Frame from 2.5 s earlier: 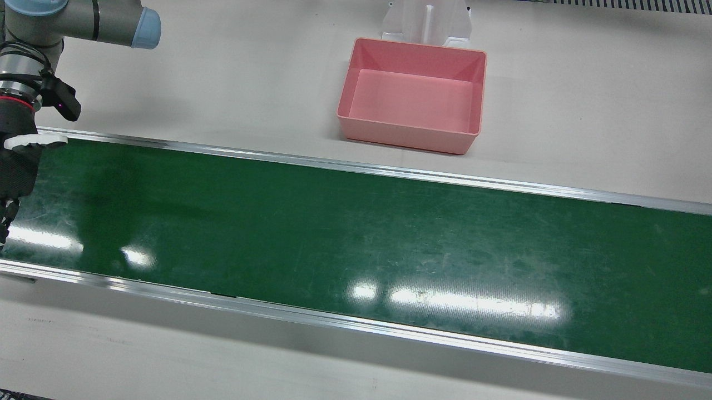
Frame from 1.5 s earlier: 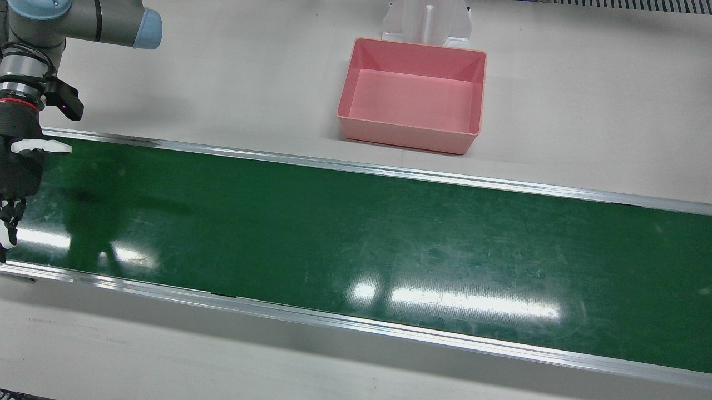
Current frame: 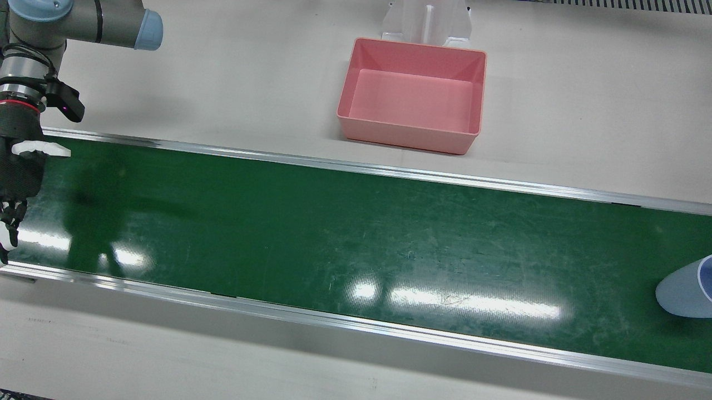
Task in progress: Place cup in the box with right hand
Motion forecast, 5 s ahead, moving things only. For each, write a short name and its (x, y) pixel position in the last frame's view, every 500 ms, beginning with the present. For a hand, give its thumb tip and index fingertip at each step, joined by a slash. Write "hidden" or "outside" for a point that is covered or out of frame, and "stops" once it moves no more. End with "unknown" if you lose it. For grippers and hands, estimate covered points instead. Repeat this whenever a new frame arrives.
light blue plastic cup: (700, 286) (658, 279) (612, 273) (563, 265) (513, 258) (464, 251) (415, 244) (366, 237) (320, 230) (279, 225) (239, 220)
white and black robot hand: (70, 153)/(16, 246) (70, 152)/(17, 245) (71, 153)/(18, 245) (73, 156)/(21, 246) (76, 158)/(25, 246) (78, 161)/(29, 247) (85, 166)/(33, 247) (91, 170)/(37, 248) (96, 174)/(41, 248) (98, 180)/(47, 250) (102, 181)/(52, 250)

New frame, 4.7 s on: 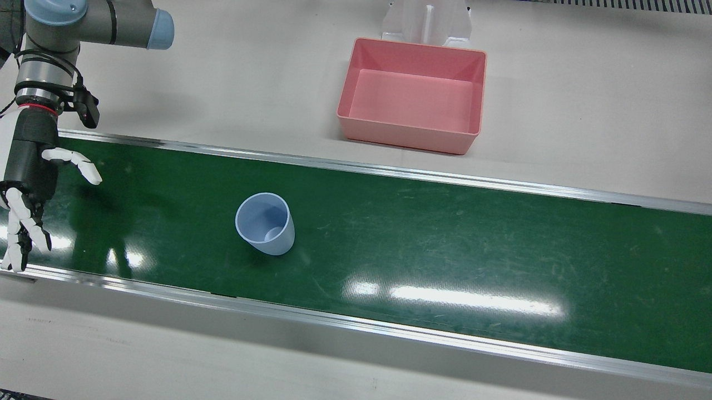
light blue plastic cup: (265, 223) (227, 219) (188, 214) (147, 208) (127, 195) (123, 175) (118, 155) (217, 104) (330, 63) (364, 66) (399, 70)
white and black robot hand: (99, 182)/(49, 250) (104, 180)/(54, 250) (115, 176)/(66, 250) (139, 171)/(93, 251) (152, 164)/(114, 238) (154, 157)/(132, 213) (157, 149)/(149, 189) (236, 93)/(255, 131) (328, 42)/(366, 86) (365, 44)/(398, 95) (402, 46)/(430, 105)

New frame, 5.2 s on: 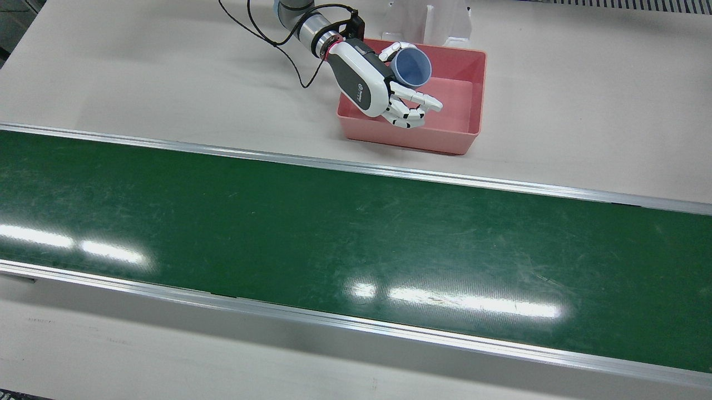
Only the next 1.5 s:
light blue plastic cup: (409, 71) (408, 82) (407, 90) (407, 90)
white and black robot hand: (414, 47)/(441, 108) (420, 33)/(442, 105) (425, 17)/(445, 94) (428, 0)/(447, 74)

